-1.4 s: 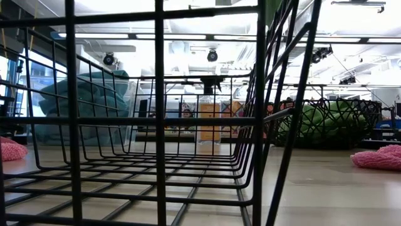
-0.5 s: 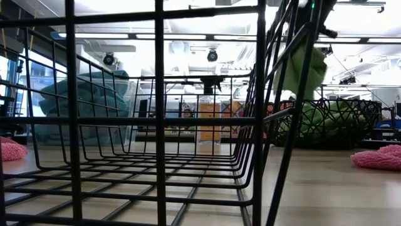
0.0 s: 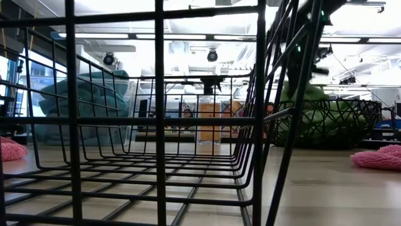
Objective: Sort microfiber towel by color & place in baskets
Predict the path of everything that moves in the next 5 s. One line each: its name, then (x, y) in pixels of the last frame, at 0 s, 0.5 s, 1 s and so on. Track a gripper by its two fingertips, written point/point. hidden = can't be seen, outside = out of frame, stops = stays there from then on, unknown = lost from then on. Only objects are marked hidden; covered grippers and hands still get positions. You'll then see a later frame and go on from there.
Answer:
green microfiber towel: (305, 100) (306, 103) (308, 106) (310, 109) stops
robot's right gripper: (292, 97)/(292, 97) (303, 128)/(305, 128) (293, 103)/(305, 104) (277, 67)/(288, 71) (233, 27)/(238, 44) outside outside outside outside outside outside

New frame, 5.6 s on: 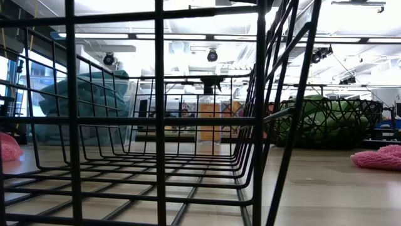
pale sage microfiber towel: hidden (38, 55) (107, 40) (161, 37) (179, 37) (177, 35) (196, 34) (229, 33) (261, 31) (289, 38) (308, 50)
robot's right gripper: outside outside outside outside outside outside outside outside outside outside (291, 24)/(291, 24)

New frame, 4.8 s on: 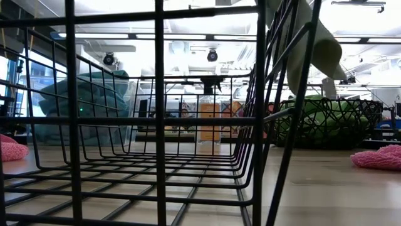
green microfiber towel: (310, 109) (310, 109) (310, 112) (310, 119) stops
pale sage microfiber towel: (306, 41) (311, 64) (316, 93) (318, 107) stops
robot's left gripper: outside outside outside outside outside outside outside outside outside (32, 22)/(22, 1) outside
robot's right gripper: (289, 7)/(289, 7) (309, 46)/(309, 46) (316, 88)/(316, 88) (317, 118)/(318, 118) (310, 91)/(320, 93) (293, 49)/(300, 57) outside outside outside outside outside

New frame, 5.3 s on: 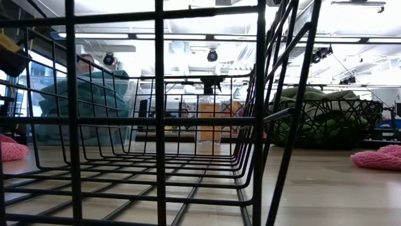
pink microfiber towel: (11, 149) (13, 126) (14, 102) (15, 79) hidden hidden hidden hidden (150, 73) (134, 110) (118, 144)
robot's left gripper: outside outside outside outside outside outside outside outside outside (152, 37)/(152, 37) (136, 141)/(136, 141)

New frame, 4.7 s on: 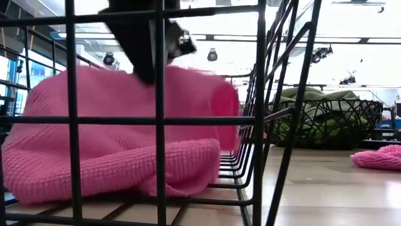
pink microfiber towel: (123, 135) (114, 149) (111, 151) (108, 152) stops
robot's left gripper: (153, 79)/(152, 79) (128, 157)/(127, 157) (135, 155)/(126, 154) (133, 144)/(116, 131) (152, 32)/outside outside outside outside outside outside outside

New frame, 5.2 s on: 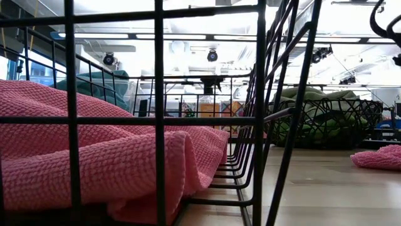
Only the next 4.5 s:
pink microfiber towel: (379, 158) (379, 158) (380, 156) (380, 156) (371, 146) (355, 72) (279, 14) hidden hidden hidden

